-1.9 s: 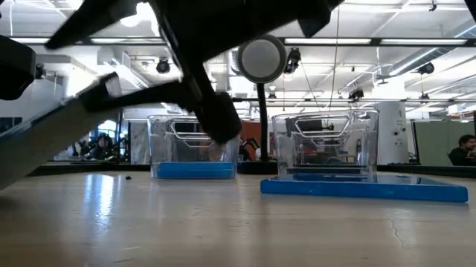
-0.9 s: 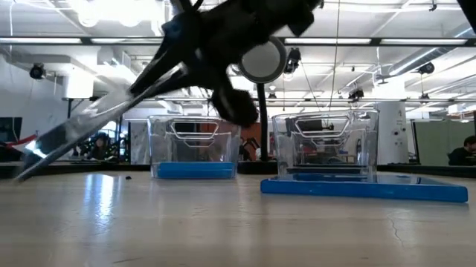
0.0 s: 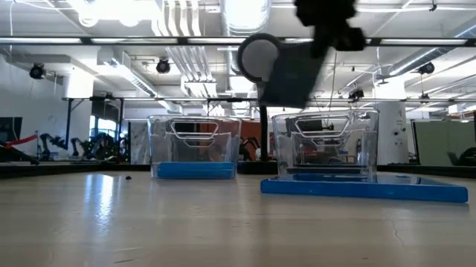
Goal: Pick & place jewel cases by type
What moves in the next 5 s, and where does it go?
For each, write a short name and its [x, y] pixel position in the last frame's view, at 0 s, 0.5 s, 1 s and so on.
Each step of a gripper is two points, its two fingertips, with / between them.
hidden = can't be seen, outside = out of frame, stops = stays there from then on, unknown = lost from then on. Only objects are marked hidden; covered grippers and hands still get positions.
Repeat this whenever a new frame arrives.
clear and black slim jewel case: [292, 74] [338, 123] [334, 141] [329, 159] [327, 166] stops
translucent blue disc case: [361, 187] [361, 187] [361, 187] [361, 187] [362, 187] [362, 188] [315, 161] [286, 128] [253, 98] [205, 64] [201, 86]
robot's left gripper: outside outside [44, 55]/[64, 1] [130, 106]/[153, 72] [228, 117]/[245, 94] [251, 182]/[273, 171] [239, 194]/[255, 189] [211, 210]/[226, 208] [98, 180]/[100, 171] outside [16, 129]/[41, 82]
robot's right gripper: [299, 59]/[299, 59] [353, 93]/[353, 93] [343, 124]/[344, 128] [355, 82]/[367, 88] [409, 119]/[437, 135] [415, 183]/[456, 201] [353, 137]/[382, 162] [274, 79]/[298, 112] [275, 74]/[276, 76] [218, 44]/[218, 44] [203, 70]/[203, 71]

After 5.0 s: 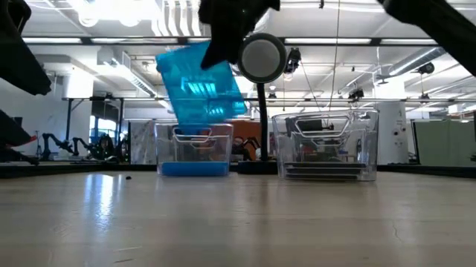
translucent blue disc case: [201, 86] [192, 102] [190, 102] [195, 116] [210, 131] [226, 134] [223, 149] [222, 159] stops
clear plastic bin with blue cases: [193, 149] [193, 149] [194, 145] [194, 143] [205, 143] [225, 144] stops
robot's left gripper: [16, 129]/[41, 82] [32, 138]/[57, 97] [27, 140]/[53, 98] [26, 139]/[52, 96] [28, 138]/[51, 96] [53, 113]/[72, 70] [121, 40]/[134, 1] outside [178, 1]/outside [145, 24]/outside [104, 139]/[92, 125]
robot's right gripper: [203, 70]/[203, 71] [194, 78]/[194, 78] [190, 72]/[190, 72] [195, 79]/[195, 80] [190, 108]/[196, 115] [217, 85]/[227, 93] [234, 114]/[245, 122] [297, 9]/[296, 29] outside [416, 4]/[409, 22] [415, 54]/[410, 66]

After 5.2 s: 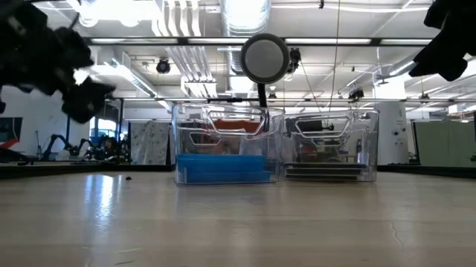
robot's left gripper: [106, 94]/[89, 72] [104, 47]/[83, 40] [119, 67]/[106, 63] [121, 70]/[110, 65] [121, 75]/[110, 71] stops
robot's right gripper: [414, 62]/[410, 74] [413, 65]/[409, 76] [414, 65]/[409, 76] [414, 65]/[409, 76] [420, 64]/[415, 76] [428, 113]/[426, 121] [373, 95]/[378, 113] [368, 72]/[368, 92] [398, 46]/[384, 66] [399, 50]/[382, 60] [397, 48]/[380, 59]

